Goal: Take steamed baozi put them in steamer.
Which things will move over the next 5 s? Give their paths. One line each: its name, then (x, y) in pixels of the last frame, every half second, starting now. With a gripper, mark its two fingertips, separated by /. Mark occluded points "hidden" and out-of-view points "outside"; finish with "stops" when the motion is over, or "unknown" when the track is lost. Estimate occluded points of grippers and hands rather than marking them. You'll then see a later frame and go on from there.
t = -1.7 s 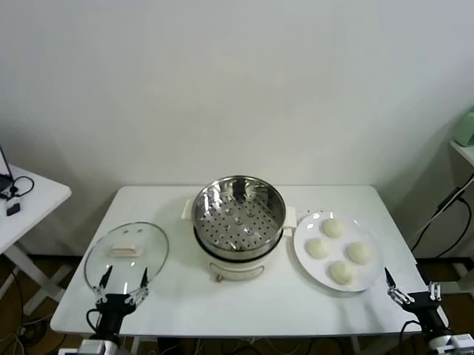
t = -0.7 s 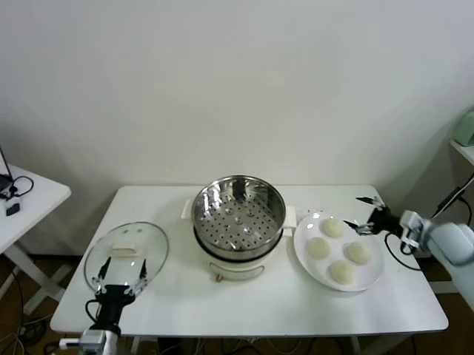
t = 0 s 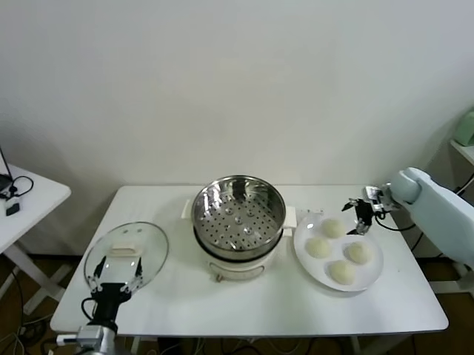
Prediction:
white baozi: (333, 228) (333, 228) (333, 228) (333, 220) (335, 208) (303, 202) (268, 196) (238, 192) (238, 198) stops
robot's right gripper: (341, 212)/(346, 235) (334, 216)/(339, 238) (331, 218)/(337, 240) (330, 219)/(334, 237) (329, 197)/(337, 215) (302, 159)/(318, 176) (250, 174)/(272, 182) (225, 194)/(247, 199) (226, 200)/(248, 204) (224, 200)/(249, 205) (233, 187)/(259, 195)

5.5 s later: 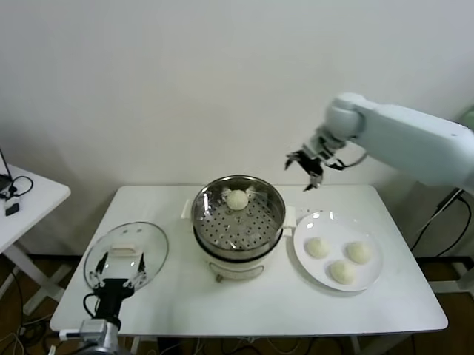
white baozi: (318, 248) (318, 248) (318, 248) (318, 248) (315, 223) (313, 199) (301, 175) (248, 180) (220, 202) (214, 217) (216, 220)
robot's right gripper: (292, 174)/(308, 197) (323, 213)/(331, 238) (318, 230)/(323, 254) (315, 236)/(320, 260) (314, 239)/(318, 258) (317, 214)/(320, 233) (297, 165)/(299, 184) (237, 171)/(240, 190) (212, 202)/(215, 221) (211, 211)/(214, 231) (215, 213)/(219, 232)

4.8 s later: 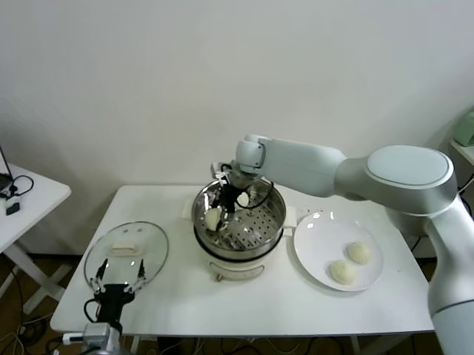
white baozi: (341, 271) (341, 271) (341, 271) (341, 271) (341, 271) (341, 271) (342, 271) (342, 269) (345, 263) (337, 224) (301, 202)
robot's right gripper: (212, 212)/(216, 232) (214, 210)/(219, 234) (225, 196)/(233, 220) (295, 191)/(307, 218) (335, 231)/(348, 259) (342, 252)/(354, 279) (336, 261)/(348, 287) (333, 262)/(343, 284) (336, 258)/(345, 280) (327, 224)/(342, 244) (293, 196)/(317, 206)

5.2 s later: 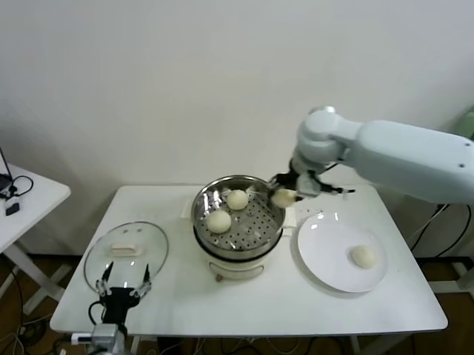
white baozi: (284, 196) (264, 214) (245, 232) (246, 237) stops
robot's right gripper: (273, 198)/(298, 205) (233, 225)/(259, 225) (228, 240)/(253, 238) (235, 243)/(260, 240) (234, 245)/(263, 242) (234, 233)/(264, 230) (271, 202)/(301, 211) (340, 207)/(357, 232) (364, 232)/(373, 258) (365, 243)/(372, 268) (361, 246)/(367, 271)

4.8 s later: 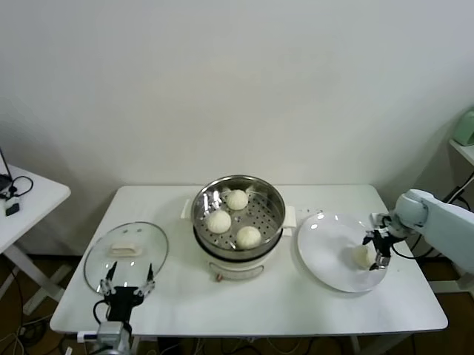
white baozi: (363, 257) (363, 255) (356, 227) (329, 209) (290, 197) (259, 191) (262, 205) (264, 207) stops
robot's left gripper: (115, 265)/(148, 266) (117, 264)/(150, 266) (120, 263)/(153, 264) (130, 258)/(163, 260) (131, 254)/(164, 256) (127, 257)/(160, 257) (122, 256)/(155, 256) (123, 258)/(156, 257) (124, 259)/(157, 258) (124, 258)/(156, 258) (122, 253)/(155, 253)
robot's right gripper: (362, 246)/(369, 271) (360, 247)/(364, 268) (359, 236)/(362, 255) (331, 180)/(333, 199) (276, 166)/(278, 185) (259, 185)/(262, 204) (260, 198)/(264, 217) (265, 201)/(269, 220) (262, 200)/(267, 222) (259, 192)/(264, 215) (263, 172)/(264, 198)

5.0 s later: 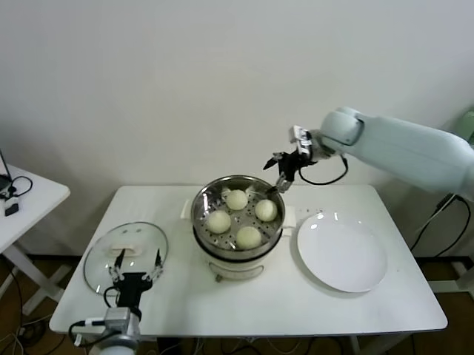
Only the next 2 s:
robot's left gripper: (122, 253)/(155, 253) (120, 249)/(154, 249) (120, 242)/(154, 244) (118, 238)/(152, 240) (116, 238)/(151, 240)
robot's right gripper: (263, 172)/(264, 198) (282, 163)/(275, 189) (313, 160)/(294, 182) (349, 191)/(323, 205) (357, 222)/(329, 231)

